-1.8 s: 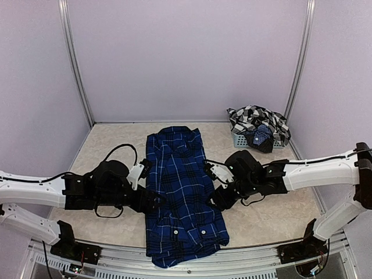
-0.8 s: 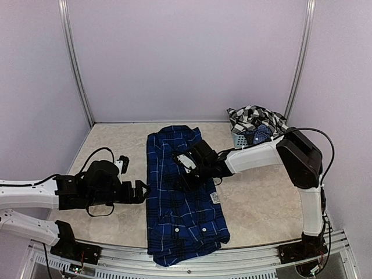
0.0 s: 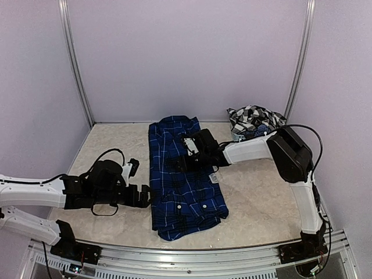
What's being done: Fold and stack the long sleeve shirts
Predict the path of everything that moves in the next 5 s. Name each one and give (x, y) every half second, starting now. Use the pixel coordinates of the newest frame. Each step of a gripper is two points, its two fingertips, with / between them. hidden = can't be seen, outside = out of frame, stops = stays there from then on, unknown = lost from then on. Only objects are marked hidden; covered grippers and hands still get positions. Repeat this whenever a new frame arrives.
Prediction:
blue plaid shirt: (184, 178) (184, 178) (184, 178) (184, 178) (184, 179) (182, 180) (181, 179) (182, 181) (184, 186) (188, 190) (189, 179)
robot's left gripper: (138, 193)/(157, 195) (156, 206)/(172, 224) (164, 215)/(177, 236) (158, 218)/(167, 234) (165, 231)/(165, 231) (165, 226)/(165, 227) (163, 228)/(163, 229) (162, 229)/(162, 229) (162, 228)/(162, 229) (162, 228)/(162, 229) (162, 191)/(163, 192)
robot's right gripper: (175, 166)/(185, 164) (192, 164)/(203, 158) (203, 181)/(214, 175) (205, 182)/(216, 177) (213, 186)/(224, 180) (215, 222)/(222, 211) (212, 229)/(220, 216) (209, 228)/(214, 219) (213, 235)/(213, 234) (215, 233)/(215, 233) (218, 201)/(218, 201)

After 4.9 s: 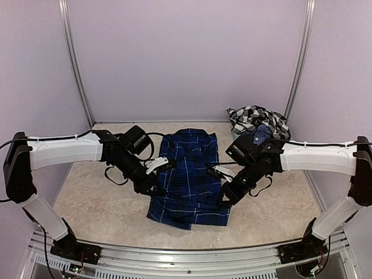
blue plaid shirt: (189, 180) (189, 172) (188, 167) (188, 162) (188, 161) (188, 161) (189, 162) (191, 169) (198, 184) (199, 182) (199, 176)
robot's left gripper: (162, 196)/(162, 196) (163, 178)/(163, 179) (164, 171)/(164, 171) (165, 165)/(165, 165) (166, 164)/(166, 164) (166, 164)/(166, 164) (164, 169)/(164, 169) (166, 192)/(166, 192) (166, 218)/(166, 218) (168, 173)/(168, 173) (174, 172)/(175, 172)
robot's right gripper: (218, 205)/(218, 205) (212, 181)/(212, 181) (211, 170)/(212, 170) (210, 165)/(219, 163) (212, 173)/(222, 169) (211, 170)/(216, 168) (216, 174)/(216, 174) (220, 189)/(220, 188) (235, 211)/(235, 211) (232, 182)/(232, 182) (230, 176)/(231, 176)

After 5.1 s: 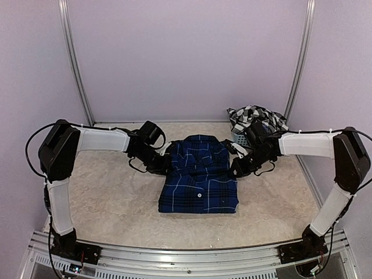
robot's left gripper: (174, 175)/(174, 175) (164, 174)/(171, 174) (155, 152)/(167, 152) (182, 176)/(192, 178) (178, 189)/(188, 191) (175, 181)/(187, 184) (170, 189)/(183, 192) (166, 199)/(179, 202) (156, 185)/(179, 189) (161, 196)/(178, 202) (177, 202)/(191, 220)
robot's right gripper: (229, 176)/(229, 175) (228, 176)/(232, 174) (225, 163)/(235, 160) (219, 181)/(225, 179) (218, 188)/(225, 185) (214, 179)/(222, 174) (222, 207)/(229, 203) (220, 207)/(230, 201) (224, 195)/(236, 187) (223, 207)/(236, 196) (225, 213)/(238, 202)

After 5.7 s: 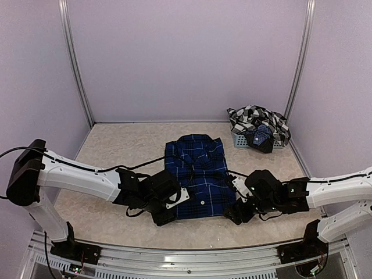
blue plaid shirt: (198, 179) (198, 179) (197, 180) (190, 189) (189, 189) (190, 189) (199, 196) (209, 209) (205, 203) (208, 192) (210, 188)
robot's left gripper: (168, 201)/(174, 219) (169, 210)/(172, 221) (171, 220)/(171, 221) (165, 233)/(165, 233) (163, 230)/(163, 230) (162, 229)/(162, 229) (162, 231)/(162, 231) (164, 229)/(164, 229) (168, 210)/(168, 210) (180, 178)/(180, 178) (182, 156)/(185, 151)
robot's right gripper: (223, 214)/(236, 203) (222, 213)/(235, 202) (223, 209)/(237, 198) (219, 225)/(230, 210) (215, 231)/(226, 214) (216, 231)/(222, 220) (217, 240)/(218, 239) (220, 249)/(220, 249) (226, 226)/(226, 226) (230, 200)/(230, 200) (235, 186)/(235, 186)

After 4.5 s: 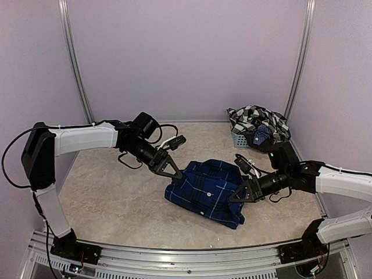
blue plaid shirt: (208, 192) (210, 188) (214, 184) (216, 180) (216, 180) (216, 180) (208, 191) (195, 203) (195, 203) (193, 201) (193, 199)
robot's left gripper: (181, 177)/(181, 177) (182, 155)/(185, 150) (174, 146)/(183, 143) (181, 162)/(199, 165) (185, 164)/(205, 168) (176, 171)/(198, 175) (167, 173)/(189, 178) (142, 163)/(165, 165) (136, 161)/(159, 162) (136, 163)/(158, 164) (135, 164)/(158, 166)
robot's right gripper: (230, 199)/(230, 199) (235, 184)/(235, 185) (239, 176)/(239, 178) (243, 155)/(252, 159) (230, 152)/(242, 151) (224, 164)/(231, 162) (224, 176)/(228, 176) (212, 181)/(222, 181) (207, 186)/(215, 185) (205, 191)/(209, 190) (201, 178)/(202, 178)

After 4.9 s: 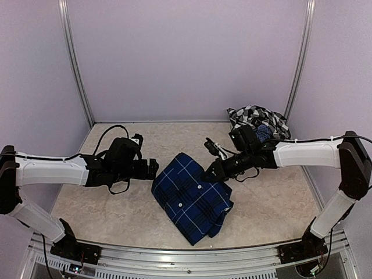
blue plaid shirt: (192, 199) (198, 195) stops
robot's left gripper: (135, 164)/(158, 166) (135, 164)/(158, 166) (141, 167)/(164, 170) (159, 164)/(181, 166) (186, 158)/(204, 158) (189, 166)/(206, 165) (186, 167)/(203, 167) (180, 169)/(197, 169) (162, 154)/(182, 153) (157, 194)/(176, 191) (165, 206)/(180, 201)
robot's right gripper: (202, 179)/(202, 179) (211, 175)/(212, 175) (217, 176)/(222, 176) (221, 169)/(228, 166) (226, 197)/(232, 195) (228, 194)/(236, 191) (222, 205)/(228, 201) (224, 214)/(232, 209) (218, 184)/(234, 177) (215, 176)/(228, 173) (213, 179)/(223, 179)

